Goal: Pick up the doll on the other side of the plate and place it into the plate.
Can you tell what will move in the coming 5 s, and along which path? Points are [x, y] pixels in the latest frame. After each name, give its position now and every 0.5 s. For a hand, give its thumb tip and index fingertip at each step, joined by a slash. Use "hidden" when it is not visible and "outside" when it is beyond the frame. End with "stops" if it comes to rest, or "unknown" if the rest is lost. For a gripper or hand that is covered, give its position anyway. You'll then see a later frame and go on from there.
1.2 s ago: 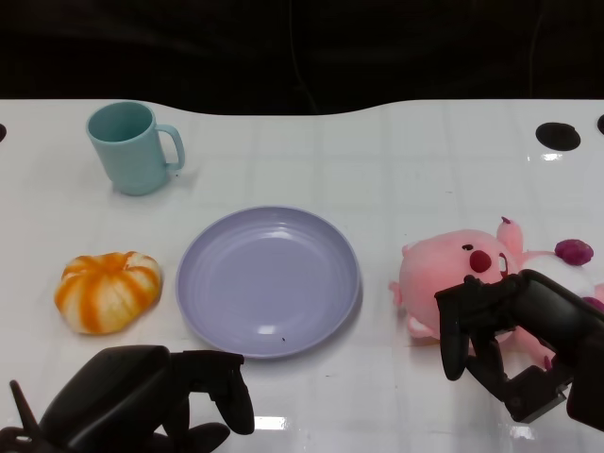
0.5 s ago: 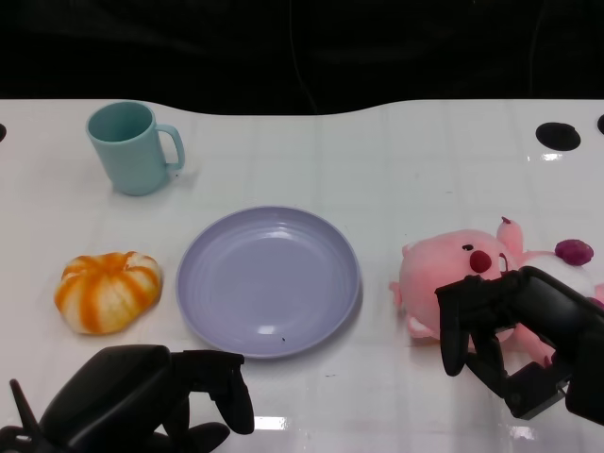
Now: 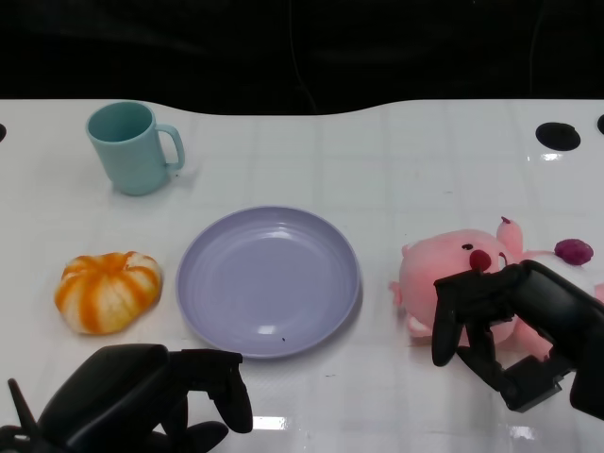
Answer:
pink plush doll: [500, 286] [500, 286] [500, 286] [500, 286] [498, 284] [488, 282] [466, 277] [429, 249] [392, 221] [343, 225] [286, 248]
left robot hand: [226, 428]/[244, 430] [226, 428]/[245, 430] [227, 428]/[246, 430] [231, 424]/[250, 427] [235, 422]/[253, 424] [241, 421]/[259, 424] [243, 422]/[261, 427] [244, 427]/[263, 432] [246, 431]/[264, 438] [249, 432]/[268, 439] [253, 430]/[272, 436]
right robot hand: [458, 349]/[440, 363] [467, 337]/[433, 276] [477, 323]/[430, 206] [487, 304]/[440, 202] [473, 304]/[441, 223] [451, 294]/[429, 222] [429, 283]/[409, 226] [400, 261]/[382, 197] [371, 239]/[355, 167] [326, 245]/[300, 171] [271, 269]/[226, 197]

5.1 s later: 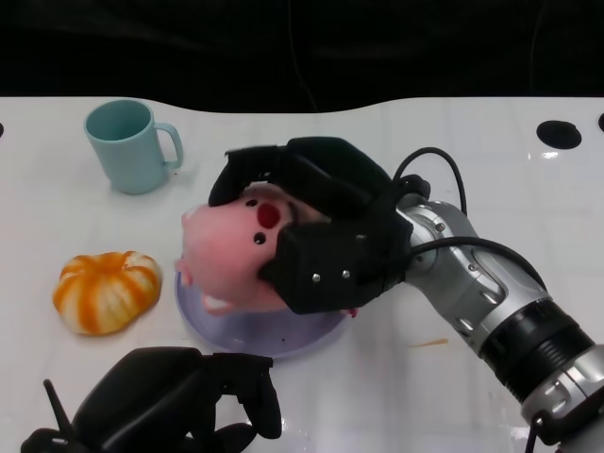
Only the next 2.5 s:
left robot hand: [254, 429]/[273, 436] [254, 429]/[272, 436] [252, 430]/[270, 434] [249, 430]/[266, 434] [245, 429]/[263, 434] [242, 427]/[261, 433]
right robot hand: [260, 274]/[211, 202] [260, 265]/[204, 167] [293, 265]/[228, 151] [355, 290]/[295, 170] [406, 316]/[354, 237] [443, 335]/[397, 298]

